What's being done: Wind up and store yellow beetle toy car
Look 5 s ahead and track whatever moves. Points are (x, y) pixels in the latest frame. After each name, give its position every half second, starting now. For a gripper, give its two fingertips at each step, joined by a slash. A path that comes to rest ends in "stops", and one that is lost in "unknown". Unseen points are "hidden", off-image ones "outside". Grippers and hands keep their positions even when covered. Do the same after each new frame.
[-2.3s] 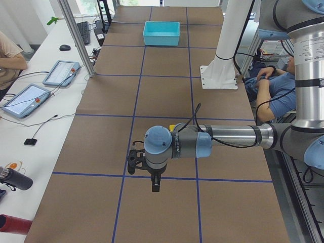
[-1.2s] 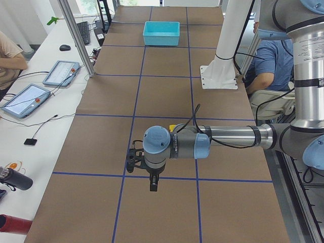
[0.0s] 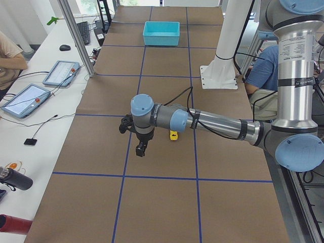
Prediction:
robot's left gripper: (143, 153)/(150, 139) (150, 130)/(161, 119) (159, 119)/(172, 113) (161, 118)/(176, 118) (165, 118)/(179, 120) (164, 120)/(178, 122) (165, 124)/(179, 124) stops

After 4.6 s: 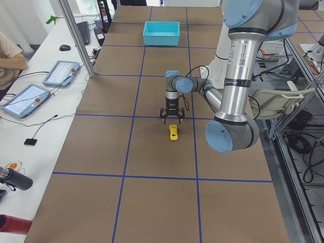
yellow beetle toy car: (174, 132) (174, 132) (174, 132) (174, 132) (174, 132) (174, 132) (174, 132) (174, 129) (173, 123) (166, 117) (162, 115)
robot's left gripper: (165, 124)/(179, 125) (165, 125)/(178, 126) (165, 127)/(179, 127) (166, 128)/(179, 128) (166, 128)/(179, 128) (168, 128)/(180, 128) (170, 129)/(179, 129) (171, 126)/(178, 126) (169, 120)/(177, 120) (163, 112)/(170, 113) (154, 112)/(161, 113)

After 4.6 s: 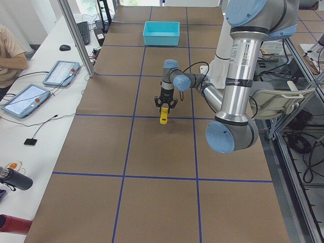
yellow beetle toy car: (164, 116) (161, 114) (158, 113) (156, 111) (156, 111) (156, 111) (156, 111) (157, 111) (157, 112) stops
robot's left gripper: (160, 112)/(168, 113) (153, 111)/(160, 112) (152, 109)/(159, 109) (153, 108)/(160, 108) (154, 108)/(161, 108) (154, 108)/(160, 108) (154, 108)/(161, 108) (154, 108)/(161, 108) (154, 108)/(161, 108) stops

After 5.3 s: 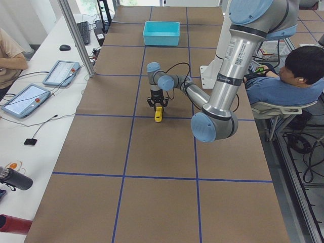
yellow beetle toy car: (158, 114) (159, 116) (160, 117) (160, 118) (161, 120) (161, 121) (161, 122) (161, 122) (159, 119) (157, 116) (154, 113)
robot's left gripper: (156, 111)/(163, 111) (157, 112)/(163, 113) (157, 114)/(164, 114) (158, 115)/(165, 115) (159, 116)/(166, 116) (159, 118)/(166, 118) (159, 118)/(166, 119) (159, 119)/(166, 119) (160, 119)/(166, 120) (155, 115)/(162, 116) (151, 110)/(158, 109)

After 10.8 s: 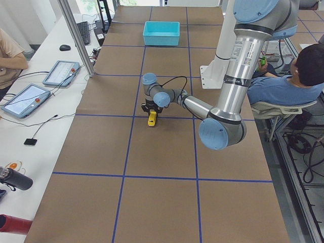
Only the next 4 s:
yellow beetle toy car: (152, 118) (152, 119) (152, 121) (152, 122) (152, 120) (154, 115) (161, 91) (168, 66) (171, 56)

